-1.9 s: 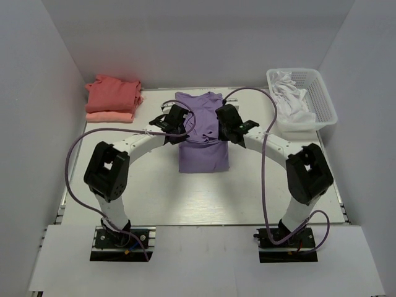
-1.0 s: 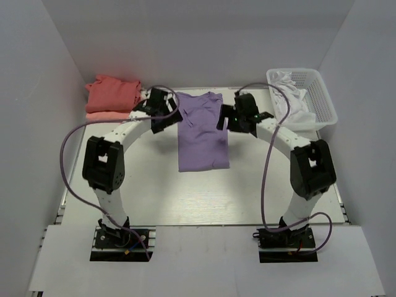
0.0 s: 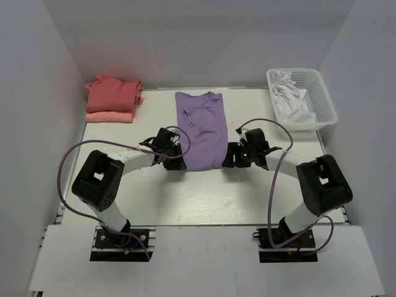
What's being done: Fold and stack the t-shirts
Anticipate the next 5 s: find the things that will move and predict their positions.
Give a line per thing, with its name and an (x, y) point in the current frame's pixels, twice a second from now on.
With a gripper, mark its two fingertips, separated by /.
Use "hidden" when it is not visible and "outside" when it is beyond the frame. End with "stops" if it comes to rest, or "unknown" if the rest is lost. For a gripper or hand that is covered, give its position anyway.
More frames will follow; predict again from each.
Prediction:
purple t-shirt: (202, 132) (203, 137) (206, 146) (206, 155) (205, 155) (204, 152) (203, 149) (202, 148) stops
robot's left gripper: (180, 169)/(186, 167) (184, 169)/(184, 169) (183, 177)/(183, 177) (184, 165)/(184, 165) (177, 145)/(177, 145) (175, 135)/(175, 135) (174, 131)/(174, 131) (175, 130)/(175, 130) (167, 127)/(184, 119) (179, 128)/(196, 121) (177, 132)/(193, 125)
robot's right gripper: (223, 165)/(233, 164) (226, 167)/(226, 167) (236, 182)/(236, 182) (238, 167)/(238, 167) (232, 138)/(232, 138) (229, 128)/(229, 128) (226, 125)/(226, 125) (223, 124)/(223, 124) (216, 121)/(230, 122) (207, 120)/(217, 122) (208, 124)/(217, 128)

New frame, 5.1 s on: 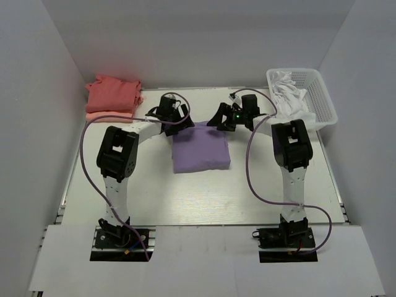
purple t-shirt: (200, 147) (200, 147) (201, 147) (201, 147) (201, 147) (201, 147) (201, 147) (190, 143) (163, 116) (138, 90) (126, 79)
robot's left gripper: (177, 131)/(193, 125) (172, 125)/(189, 119) (182, 163)/(198, 159) (178, 163)/(194, 159) (170, 148)/(188, 144) (169, 155)/(186, 151) (182, 149)/(182, 149) (174, 132)/(174, 132) (153, 96)/(153, 96) (132, 68)/(132, 68) (118, 55)/(118, 55)
robot's right gripper: (208, 124)/(217, 128) (215, 124)/(226, 124) (212, 159)/(220, 162) (217, 159)/(226, 161) (228, 152)/(242, 151) (232, 158)/(246, 156) (235, 157)/(250, 154) (237, 155)/(253, 154) (239, 156)/(256, 155) (237, 152)/(253, 153) (229, 149)/(244, 151)

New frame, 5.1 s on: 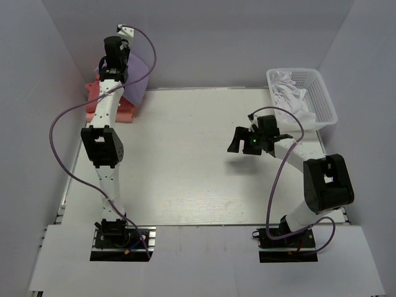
purple t-shirt: (124, 78) (118, 80) (113, 87) (112, 92) (112, 94) stops
robot's left gripper: (115, 54)/(115, 54) (105, 59)/(105, 59) (89, 67)/(101, 68) (86, 69)/(106, 69) (111, 91)/(129, 90) (114, 101)/(132, 100) (101, 63)/(121, 63) (108, 92)/(124, 91) (105, 85)/(122, 82) (109, 83)/(124, 81) (128, 105)/(128, 105)
robot's right gripper: (228, 150)/(243, 151) (226, 144)/(241, 145) (226, 144)/(240, 146) (225, 145)/(239, 147) (224, 145)/(238, 147) (224, 146)/(238, 148) (224, 144)/(238, 145) (223, 148)/(237, 150) stops

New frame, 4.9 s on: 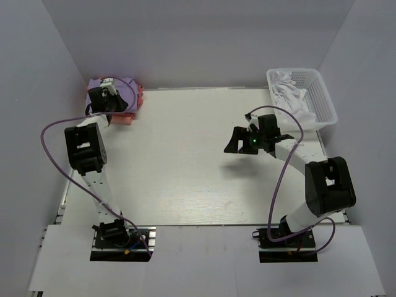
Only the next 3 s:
robot's left gripper: (127, 104)/(127, 104) (126, 106)/(126, 106) (119, 94)/(119, 94) (117, 103)/(117, 103) (117, 108)/(117, 107) (105, 81)/(121, 77) (139, 144)/(157, 139)
robot's right gripper: (225, 150)/(238, 151) (226, 150)/(240, 150) (226, 148)/(240, 148) (227, 148)/(241, 148) (227, 148)/(241, 148) (232, 154)/(247, 153) (247, 158)/(264, 159)

